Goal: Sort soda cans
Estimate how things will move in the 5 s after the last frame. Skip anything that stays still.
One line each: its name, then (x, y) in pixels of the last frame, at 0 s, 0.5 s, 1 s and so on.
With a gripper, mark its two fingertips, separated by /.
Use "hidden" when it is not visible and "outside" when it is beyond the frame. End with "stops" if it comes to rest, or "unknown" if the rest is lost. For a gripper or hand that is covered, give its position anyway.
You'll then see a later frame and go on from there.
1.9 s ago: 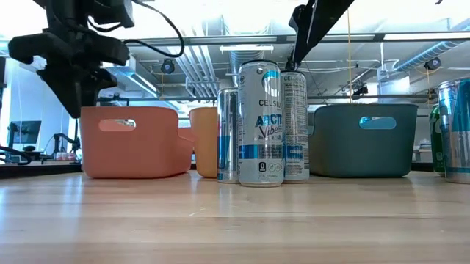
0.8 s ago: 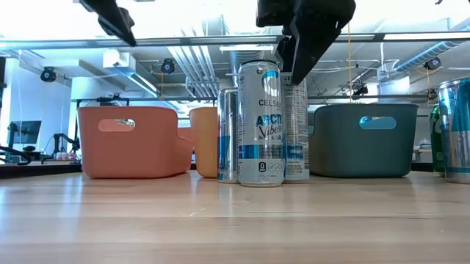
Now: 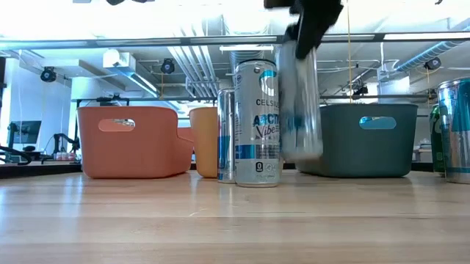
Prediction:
silver Celsius can: (300, 102) (303, 29) (316, 89) (318, 126) (317, 137) stops
silver Celsius Arctic Vibe can: (257, 123) (257, 123) (257, 123) (257, 123) (257, 123) (257, 123) (257, 123) (257, 123) (257, 123) (257, 123) (277, 70)
right gripper: (290, 53)/(300, 59) outside (311, 81)/(333, 77) (307, 105)/(330, 99) (304, 117)/(327, 111) outside outside (239, 20)/(272, 45) (229, 60)/(273, 73) (228, 83)/(273, 88) outside

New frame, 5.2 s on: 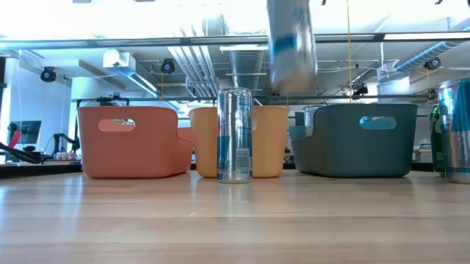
silver Celsius Arctic Vibe can: (291, 34) (344, 38) (354, 105) (354, 110) (353, 116) (351, 121) (346, 126) hidden hidden hidden (343, 137)
left gripper: outside outside outside outside outside outside (190, 32)/(201, 17) (185, 43)/(196, 30) (163, 57)/(177, 47) (137, 71)/(153, 63) (113, 84)/(132, 78)
right gripper: outside (329, 17)/(361, 15) (336, 87)/(365, 81) (335, 93)/(362, 87) (335, 100)/(360, 93) (333, 104)/(357, 98) (329, 106)/(354, 100) (331, 115)/(355, 110) (324, 94)/(345, 94) (314, 67)/(333, 72) (304, 47)/(321, 55)

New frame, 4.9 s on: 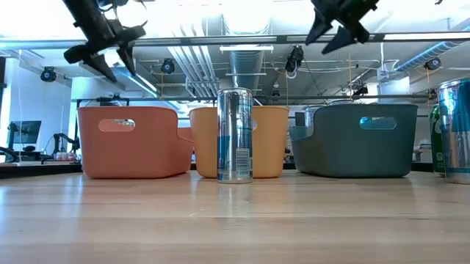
left gripper: (116, 82)/(134, 76) (99, 94)/(122, 90) (88, 102)/(115, 101) (104, 99)/(127, 98) (120, 95)/(139, 96) (113, 107)/(133, 109) (110, 116)/(130, 118) (113, 122)/(131, 124) (114, 126)/(132, 127) (113, 128)/(132, 129) (114, 130)/(131, 130)
right gripper: (306, 45)/(322, 54) (296, 55)/(314, 61) (289, 62)/(307, 66) (289, 61)/(306, 65) (289, 59)/(305, 63) (291, 58)/(307, 62) (291, 59)/(308, 62) (299, 62)/(314, 66) (302, 62)/(317, 66) stops

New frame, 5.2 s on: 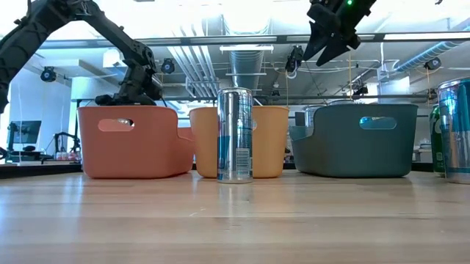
silver Celsius can: hidden hidden hidden (134, 136) (147, 108) (174, 77) (203, 60) (231, 38) (238, 31) (241, 33) (251, 24)
left gripper: (115, 131)/(131, 131) (115, 131)/(131, 131) (115, 131)/(131, 131) (117, 124)/(132, 124) (130, 99)/(146, 97) (157, 69)/(173, 65) (185, 54)/(199, 45) (213, 40)/(225, 22) (220, 35)/(233, 15) (223, 37)/(235, 16) (225, 34)/(236, 12)
right gripper: (303, 62)/(317, 66) (305, 62)/(319, 67) (307, 63)/(320, 68) (308, 63)/(321, 68) (309, 54)/(322, 59) (301, 34)/(311, 41) (270, 22)/(278, 30) (236, 21)/(243, 26) (227, 27)/(222, 34) (228, 20)/(219, 30) (231, 17)/(222, 25)

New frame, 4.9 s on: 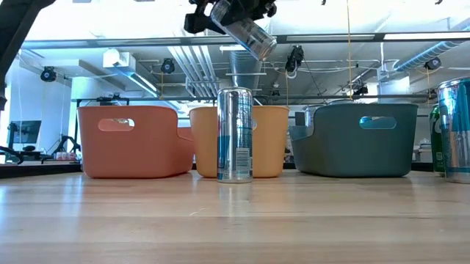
silver Celsius can: (244, 29) (278, 4) (320, 1) (332, 16) (344, 31) (353, 43) (349, 43) (355, 23) (348, 0) hidden hidden
left gripper: (225, 34)/(236, 12) outside outside outside outside (299, 43)/(315, 8) (300, 43)/(316, 11) (300, 20)/(312, 0) outside outside outside
right gripper: (231, 17)/(222, 25) outside outside outside outside (333, 32)/(325, 43) (330, 34)/(322, 44) (338, 16)/(328, 23) outside outside outside

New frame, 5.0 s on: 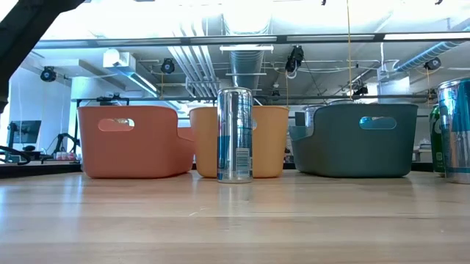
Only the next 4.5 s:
silver Celsius can: hidden hidden hidden (328, 30) (338, 36) (345, 46) (340, 75) (330, 101) (322, 120) (319, 127)
left gripper: outside outside outside (317, 46)/(334, 50) (323, 45)/(344, 45) (317, 41)/(338, 38) (259, 24)/(274, 23) (203, 10)/(215, 7) outside (109, 40)/(130, 40)
right gripper: outside outside outside (336, 3)/(355, 17) (342, 9)/(361, 24) (345, 21)/(365, 34) (335, 53)/(357, 56) (322, 83)/(346, 79) (313, 105)/(336, 98) (311, 113)/(333, 105)

